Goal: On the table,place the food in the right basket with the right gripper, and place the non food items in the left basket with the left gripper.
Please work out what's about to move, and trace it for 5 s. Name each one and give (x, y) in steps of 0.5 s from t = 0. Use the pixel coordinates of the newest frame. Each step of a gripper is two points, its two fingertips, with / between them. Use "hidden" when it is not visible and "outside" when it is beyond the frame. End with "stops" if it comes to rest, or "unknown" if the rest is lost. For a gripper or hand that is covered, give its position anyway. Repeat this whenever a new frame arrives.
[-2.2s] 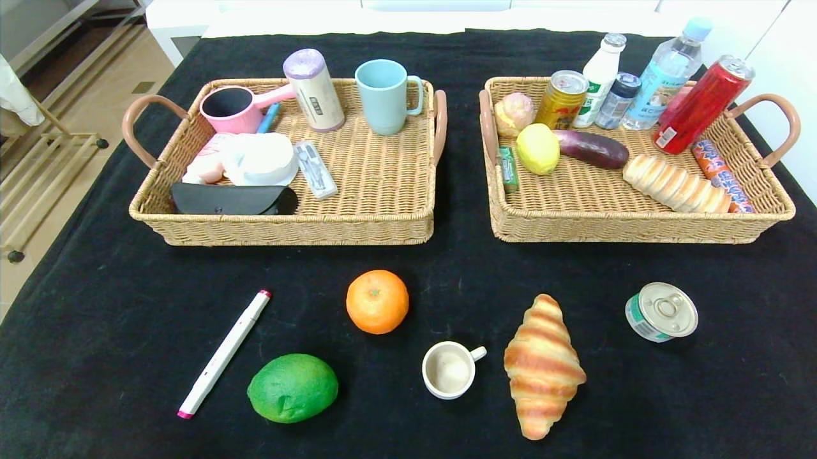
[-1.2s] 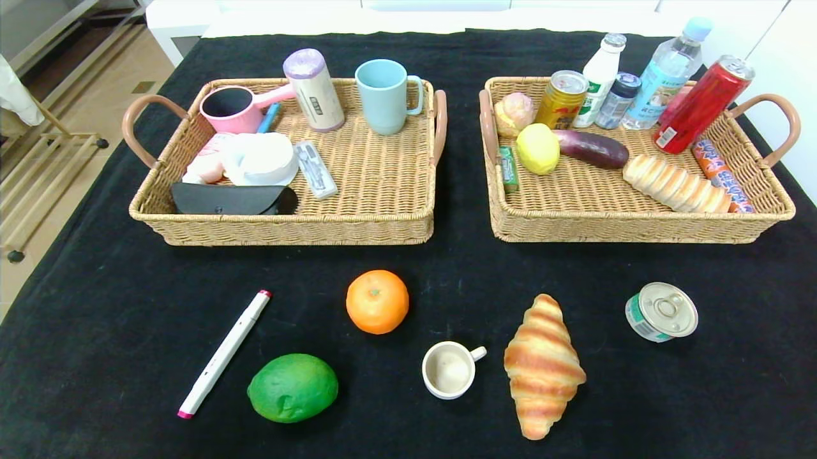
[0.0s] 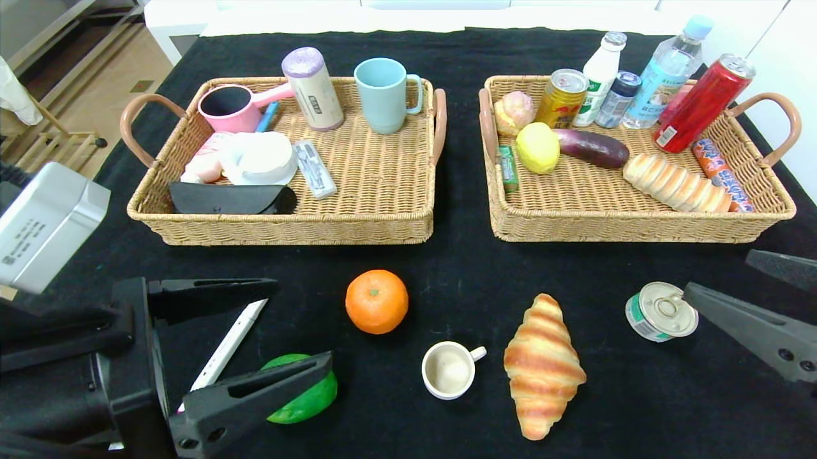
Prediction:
small tin can with green label: (661, 312) (661, 312) (661, 312) (661, 312) (662, 312) (662, 312) (663, 312) (669, 306) (680, 291) (691, 276) (709, 221)
robot's left gripper: (273, 289)/(320, 363) (264, 286)/(311, 363) (259, 288)/(305, 368) (250, 285)/(298, 366) (247, 284)/(294, 367) (243, 283)/(291, 366) (239, 282)/(285, 367) (237, 283)/(283, 369) stops
robot's right gripper: (692, 290)/(753, 258) (675, 302)/(748, 275) (691, 288)/(775, 288) (652, 294)/(734, 305) (635, 303)/(712, 315) (628, 308)/(704, 319) (629, 311)/(697, 321) (637, 314)/(687, 321) (636, 315)/(686, 322) (646, 300)/(699, 306) (673, 226)/(729, 232)

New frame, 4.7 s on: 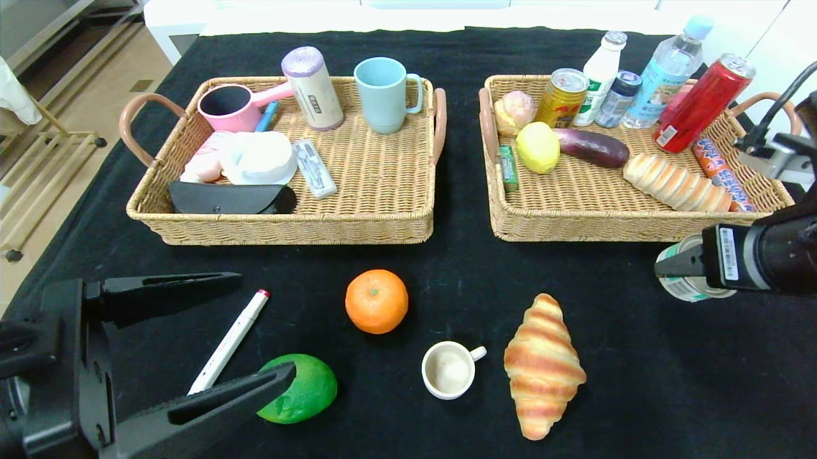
small tin can with green label: (696, 269) (702, 198) (683, 161) (656, 158) (651, 165) (641, 184) (637, 186) (637, 186) (637, 186) hidden hidden
robot's left gripper: (237, 284)/(283, 373) (237, 283)/(283, 373) (235, 283)/(280, 374) (233, 282)/(278, 374) (231, 281)/(277, 374) (231, 281)/(276, 374) (230, 281)/(276, 375) (230, 283)/(275, 377) (224, 280)/(268, 377) (219, 279)/(264, 378) (216, 278)/(260, 379)
robot's right gripper: (663, 273)/(718, 279) (668, 194)/(722, 200) (656, 159)/(707, 163) (634, 162)/(680, 165) (629, 166)/(674, 167) (623, 167)/(675, 169) (620, 163)/(683, 165) (607, 181)/(682, 194) (557, 271)/(642, 277) (528, 338)/(617, 329) (510, 353)/(598, 351)

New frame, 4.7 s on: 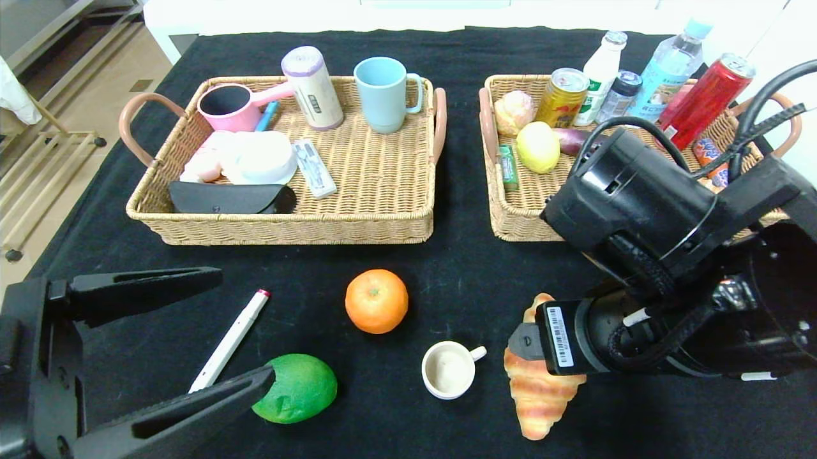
croissant: (544, 366) (544, 366) (544, 366) (544, 366) (544, 366) (544, 367) (544, 368) (545, 368) (550, 367) (583, 293) (601, 207)
robot's right gripper: (518, 345)/(608, 339) (509, 353)/(598, 353) (509, 365)/(596, 364) (507, 366)/(592, 366) (506, 369)/(591, 369) (528, 371)/(571, 371) (530, 371)/(569, 371) (531, 373)/(570, 373) (533, 369)/(573, 368) (564, 306)/(605, 305) (587, 216)/(625, 220)

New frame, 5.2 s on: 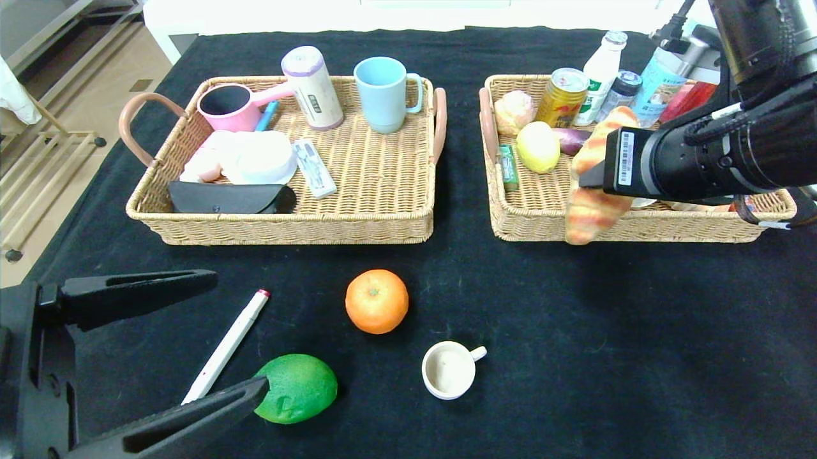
croissant: (604, 176) (611, 142) (614, 126) (614, 131) (612, 136) (591, 163) (586, 170) stops
robot's left gripper: (213, 282)/(256, 387) (207, 279)/(250, 386) (199, 275)/(241, 384) (194, 272)/(236, 383) (193, 272)/(235, 384) (193, 272)/(234, 385) (192, 273)/(234, 387) (198, 276)/(240, 386) (204, 278)/(248, 385) (205, 276)/(252, 379) (210, 281)/(263, 373)
robot's right gripper: (587, 185)/(624, 190) (592, 139)/(626, 146) (598, 132)/(631, 140) (593, 134)/(634, 143) (586, 132)/(645, 143) (588, 131)/(656, 142) (584, 158)/(657, 164) (578, 227)/(637, 205) (603, 326)/(636, 263) (614, 345)/(642, 271) (627, 353)/(651, 281)

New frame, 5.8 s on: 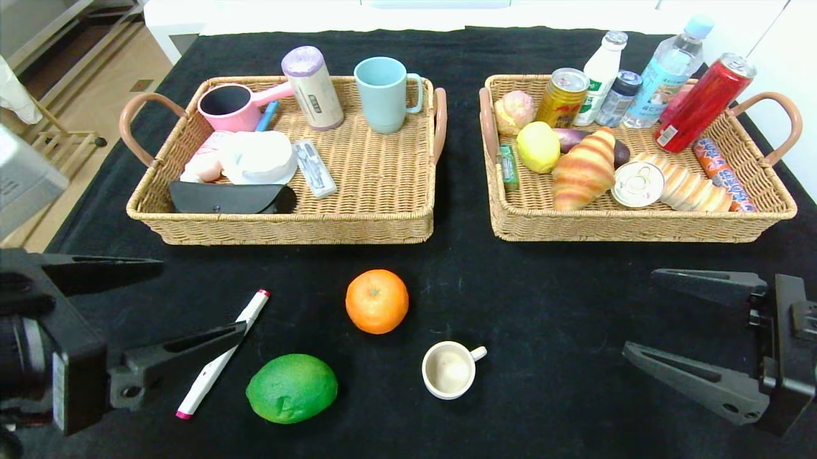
robot's left gripper: (163, 269)/(236, 331) (146, 288)/(225, 330) (159, 304)/(233, 336) (170, 321)/(241, 350) (179, 327)/(248, 356) (187, 329)/(254, 354) (188, 331)/(254, 356) (195, 336)/(249, 357) (219, 347)/(227, 350) stops
robot's right gripper: (632, 346)/(658, 277) (636, 341)/(663, 274) (640, 336)/(668, 271) (648, 335)/(676, 268) stops

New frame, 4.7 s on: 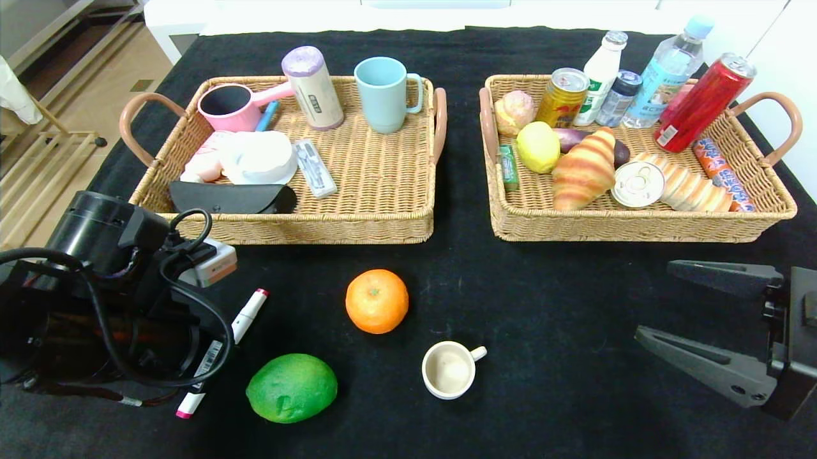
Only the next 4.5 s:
white marker with pink ends: (222, 353) (223, 345) (214, 330) (219, 237) (233, 173) (259, 136) (288, 123) (311, 129) (346, 153) (345, 148)
robot's left gripper: (219, 347)/(228, 351) (223, 340)/(231, 343) (214, 325)/(223, 329) (214, 251)/(224, 254) (227, 175)/(237, 177) (253, 143)/(263, 144) (284, 124)/(293, 125) (301, 128)/(310, 129) (287, 128)/(326, 131) (286, 134)/(341, 140)

